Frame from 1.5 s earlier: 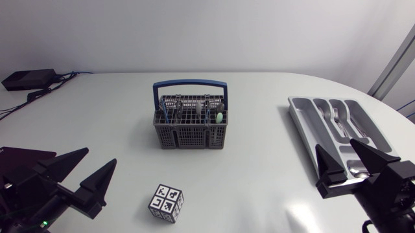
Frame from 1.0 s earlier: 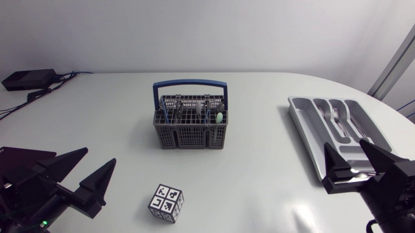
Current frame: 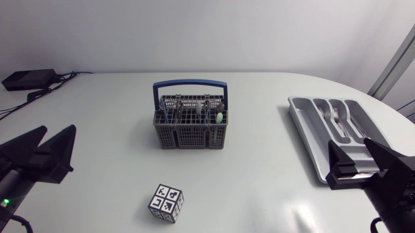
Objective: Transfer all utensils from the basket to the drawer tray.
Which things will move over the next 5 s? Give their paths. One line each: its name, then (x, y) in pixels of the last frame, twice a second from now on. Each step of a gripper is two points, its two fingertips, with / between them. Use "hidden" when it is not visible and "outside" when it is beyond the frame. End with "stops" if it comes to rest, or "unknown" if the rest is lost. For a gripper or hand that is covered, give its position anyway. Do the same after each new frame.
blue straw: (167, 121) (167, 121) (167, 121) (167, 121) (167, 121) (166, 113) (157, 70) (197, 120) (211, 119) (208, 119) (255, 111)
robot's left gripper: (45, 126)/(77, 126) (80, 109)/(108, 106) (128, 112)/(153, 118) (156, 103)/(176, 110) (165, 109)/(172, 111) (167, 96)/(168, 96) (155, 49)/(155, 49) (196, 97)/(196, 97) (210, 93)/(210, 93) (208, 91)/(213, 90) (172, 44)/(184, 37)
robot's right gripper: (327, 142)/(364, 141) (307, 126)/(341, 124) (281, 136)/(311, 130) (265, 151)/(289, 136) (264, 152)/(287, 137) (264, 151)/(287, 136) (265, 148)/(288, 129) (227, 143)/(246, 120) (210, 151)/(222, 135) (214, 145)/(215, 143) (259, 130)/(259, 130)

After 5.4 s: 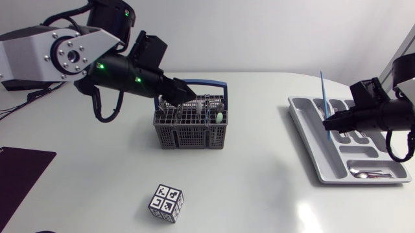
blue straw: (325, 106) (323, 132) hidden hidden hidden hidden hidden hidden hidden hidden hidden
blue straw: (207, 123) (207, 123) (207, 123) (208, 124) (208, 124) (207, 115) (209, 89) (223, 106) (228, 112) (236, 114) (273, 119)
robot's left gripper: (184, 91)/(197, 97) (193, 115)/(204, 128) (204, 110)/(215, 122) (210, 116)/(214, 120) (211, 115)/(212, 116) (209, 101)/(210, 102) (210, 62)/(211, 62) (222, 85)/(223, 85) (227, 90)/(228, 90) (225, 82)/(232, 82) (185, 49)/(198, 44)
robot's right gripper: (322, 124)/(322, 124) (325, 149)/(326, 149) (311, 148)/(330, 146) (304, 143)/(326, 139) (300, 142)/(322, 137) (298, 143)/(320, 137) (281, 137)/(302, 124) (231, 134)/(248, 116) (225, 132)/(232, 125) (226, 132)/(227, 132) (273, 127)/(274, 127)

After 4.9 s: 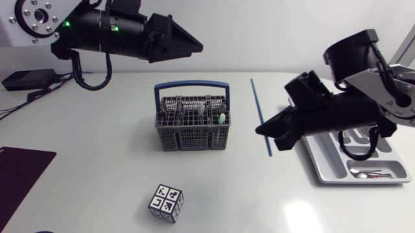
blue straw: (261, 117) (324, 125) (320, 137) (316, 150) stops
light green plastic spoon: (220, 128) (220, 128) (220, 128) (220, 128) hidden hidden hidden (223, 91) (234, 114) (244, 137) (253, 140)
robot's left gripper: (192, 52)/(205, 47) (184, 83)/(199, 88) (206, 112)/(219, 122) (216, 108)/(231, 116) (217, 115)/(230, 122) (222, 116)/(225, 118) (228, 106)/(229, 106) (227, 74)/(227, 74) (231, 99)/(232, 99) (246, 120)/(247, 120) (247, 119)/(248, 120)
robot's right gripper: (256, 133)/(256, 133) (318, 136)/(319, 136) (322, 147)/(328, 146) (316, 148)/(336, 145) (312, 145)/(333, 141) (310, 147)/(331, 142) (309, 147)/(330, 141) (306, 134)/(328, 126) (263, 132)/(279, 114) (240, 150)/(247, 128) (241, 145)/(242, 140)

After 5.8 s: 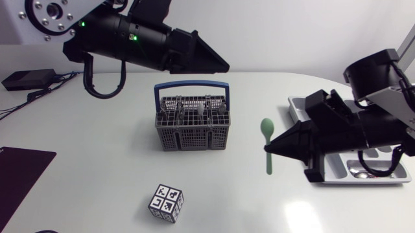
light green plastic spoon: (268, 146) (336, 146) (355, 153) (362, 161) (368, 169) stops
small metal spoon: (220, 118) (220, 118) (220, 118) (220, 118) (220, 118) (220, 118) (220, 118) (220, 118) (220, 117) (220, 116) (224, 103)
robot's left gripper: (217, 69)/(231, 68) (195, 81)/(212, 84) (181, 96)/(196, 101) (162, 101)/(177, 107) (155, 104)/(169, 110) (152, 114)/(167, 122) (154, 118)/(168, 126) (155, 122)/(168, 131) stops
robot's right gripper: (265, 150)/(265, 150) (336, 146)/(336, 146) (370, 161)/(370, 161) (381, 170)/(382, 164) (367, 161)/(373, 144) (301, 139)/(312, 122) (245, 119)/(259, 110) (222, 111)/(235, 108) (218, 110)/(224, 109) (217, 108)/(217, 108) (220, 93)/(220, 93)

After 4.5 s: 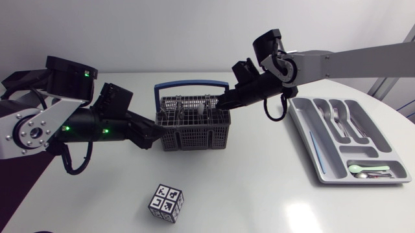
small metal spoon: (220, 116) (224, 103) (261, 89) (331, 126) (350, 148) (368, 170) (372, 175) stops
robot's left gripper: (155, 123)/(168, 131) (155, 123)/(168, 132) (155, 123)/(169, 132) (157, 125)/(171, 134) (157, 125)/(171, 135) (156, 124)/(170, 134) (155, 121)/(169, 131) (154, 117)/(168, 125) (154, 115)/(168, 123) stops
robot's right gripper: (217, 108)/(217, 108) (220, 93)/(220, 93) (260, 68)/(260, 68) (344, 119)/(344, 119) (376, 152)/(376, 152) (357, 168)/(370, 163) (346, 150)/(371, 141) (274, 126)/(296, 116) (214, 115)/(235, 109) (192, 112)/(210, 109) (198, 107)/(201, 106)

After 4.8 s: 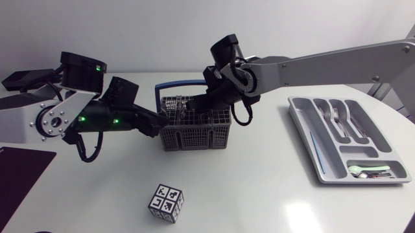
small whitish spoon: (201, 118) (202, 116) (204, 104) (223, 94) (290, 113) (362, 157) (371, 173) (375, 175) (377, 175) stops
robot's left gripper: (156, 114)/(170, 121) (156, 114)/(171, 121) (156, 114)/(170, 121) (156, 115)/(170, 122) (162, 116)/(176, 124) (161, 115)/(175, 124) (157, 112)/(173, 121) (163, 109)/(180, 119) (169, 105)/(186, 114) (179, 108)/(193, 117) (181, 113)/(192, 119)
robot's right gripper: (196, 109)/(205, 107) (198, 107)/(199, 107) (195, 94)/(195, 94) (213, 69)/(213, 69) (285, 99)/(286, 99) (360, 141)/(360, 141) (370, 161)/(373, 160) (361, 170)/(388, 159) (355, 162)/(385, 151) (348, 160)/(378, 148) (347, 160)/(376, 148)

